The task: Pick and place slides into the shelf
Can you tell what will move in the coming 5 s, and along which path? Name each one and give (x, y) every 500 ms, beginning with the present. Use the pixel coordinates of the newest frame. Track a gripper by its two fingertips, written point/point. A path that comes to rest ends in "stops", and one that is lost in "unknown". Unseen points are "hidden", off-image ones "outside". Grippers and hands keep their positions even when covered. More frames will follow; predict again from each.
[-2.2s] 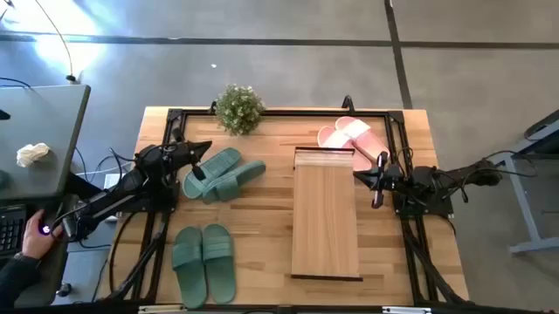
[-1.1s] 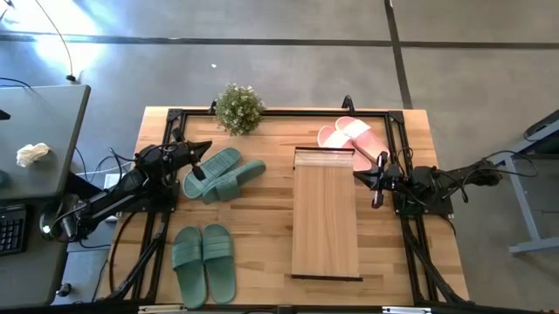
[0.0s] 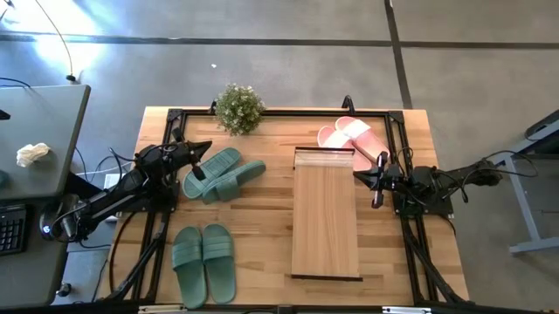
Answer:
robot's right gripper: (353, 173)/(353, 173) (353, 173)/(353, 173) (361, 166)/(361, 166) (378, 155)/(378, 155) (388, 131)/(389, 129) (394, 114)/(399, 111) (355, 150)/(356, 147) (333, 79)/(335, 78) (353, 95)/(355, 98) (365, 120)/(367, 124) (364, 130)/(368, 136)

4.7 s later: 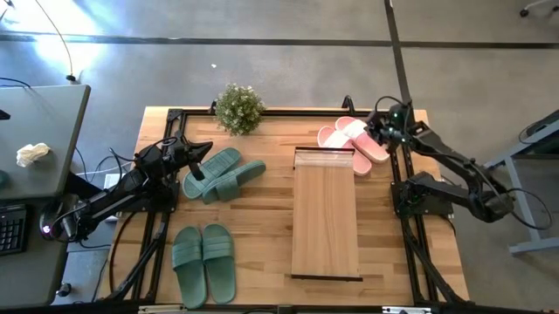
pink slide sandal: (362, 140) (362, 140) (362, 140) (363, 139) (366, 134) (370, 113) (348, 91) (326, 69) (306, 55) (302, 72) (325, 89)
robot's left gripper: (213, 144)/(213, 145) (213, 144)/(213, 145) (213, 144)/(213, 145) (213, 144)/(213, 145) (214, 146)/(214, 147) (211, 143)/(211, 143) (199, 137)/(200, 139) (206, 121)/(211, 130) (257, 124)/(257, 129) (270, 124)/(269, 129) (261, 120)/(261, 127)
robot's right gripper: (364, 129)/(367, 133) (363, 128)/(366, 134) (358, 125)/(361, 131) (355, 128)/(356, 131) (357, 123)/(357, 123) (376, 98)/(376, 98) (388, 81)/(388, 81) (346, 55)/(346, 55) (301, 45)/(301, 45) (297, 73)/(297, 73) (309, 90)/(309, 90)

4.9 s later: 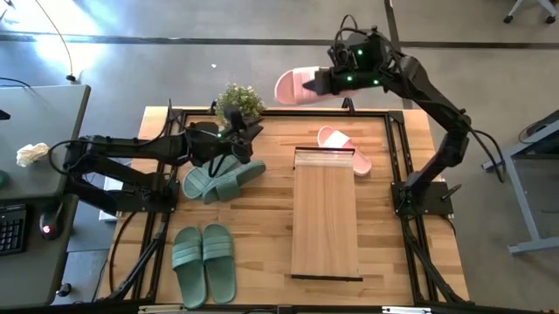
pink slide sandal: (316, 85) (359, 102) (391, 131) (401, 168) (386, 184) (372, 189) (363, 189) (357, 190) stops
robot's left gripper: (262, 119)/(263, 126) (263, 130)/(264, 137) (265, 133)/(265, 141) (266, 136)/(266, 144) stops
robot's right gripper: (306, 87)/(306, 87) (339, 106)/(339, 106) (379, 133)/(379, 133) (381, 171)/(381, 171) (363, 184)/(363, 184) (353, 189)/(353, 189) (346, 188)/(346, 188) (340, 188)/(340, 188) (338, 185)/(340, 188) (339, 185)/(343, 187) (354, 179)/(360, 180)

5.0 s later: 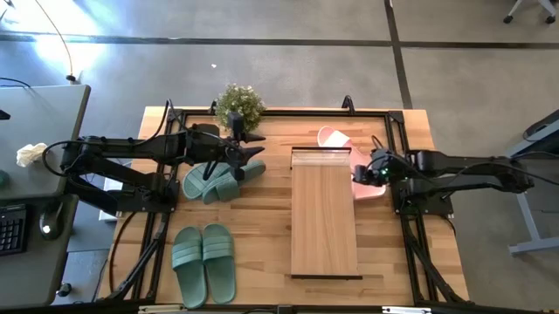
wooden shelf: (323, 214) (323, 214) (323, 214) (320, 214) (316, 214) (310, 213) (306, 211) (303, 211) stops
robot's left gripper: (266, 140)/(265, 148) (259, 173)/(255, 181) (272, 198)/(268, 205) (277, 198)/(273, 205) (283, 195)/(279, 199) (281, 191)/(277, 196) (272, 186)/(268, 191) (269, 188)/(265, 192) (270, 190)/(266, 195) (270, 188)/(266, 193) (267, 186)/(263, 191)
robot's right gripper: (354, 179)/(360, 180) (365, 179)/(370, 178) (363, 194)/(363, 194) (353, 203)/(353, 203) (347, 207)/(347, 207) (342, 208)/(342, 208) (338, 199)/(338, 199) (332, 202)/(332, 202) (332, 203)/(332, 203) (331, 202)/(331, 202) (352, 192)/(352, 192)

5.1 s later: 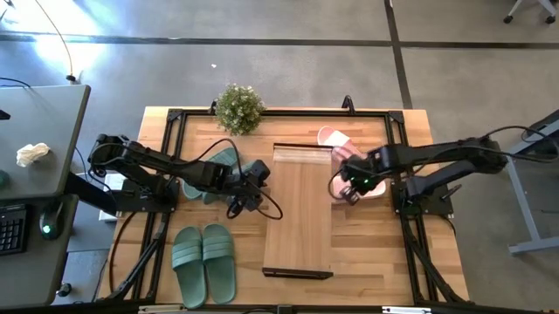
pink slide sandal: (355, 188) (355, 188) (349, 187) (341, 186) (333, 185) stops
pink slide sandal: (344, 150) (344, 150) (344, 150) (344, 150) (344, 150) (344, 150) (344, 150) (344, 150) (344, 150) (341, 148) (346, 130)
robot's right gripper: (356, 188)/(357, 187) (353, 191)/(359, 189) (339, 188)/(342, 188) (329, 187)/(331, 187) (328, 185)/(331, 185) (334, 186)/(340, 185) (346, 155)/(351, 157) (344, 140)/(348, 144) (338, 143)/(343, 147) (336, 139)/(338, 141) (337, 126)/(337, 126)

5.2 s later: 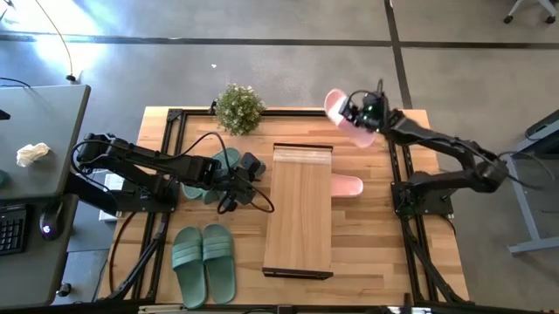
pink slide sandal: (349, 118) (371, 99) (391, 135) (395, 185) (365, 211) (349, 218) (342, 216) (339, 212) stops
robot's right gripper: (344, 109)/(344, 109) (362, 97)/(362, 97) (380, 138)/(380, 138) (379, 189)/(379, 189) (345, 215)/(345, 215) (337, 214)/(337, 214) (328, 210)/(328, 210) (326, 206)/(328, 207) (326, 205)/(329, 206) (328, 203)/(331, 204) (336, 202)/(340, 202)

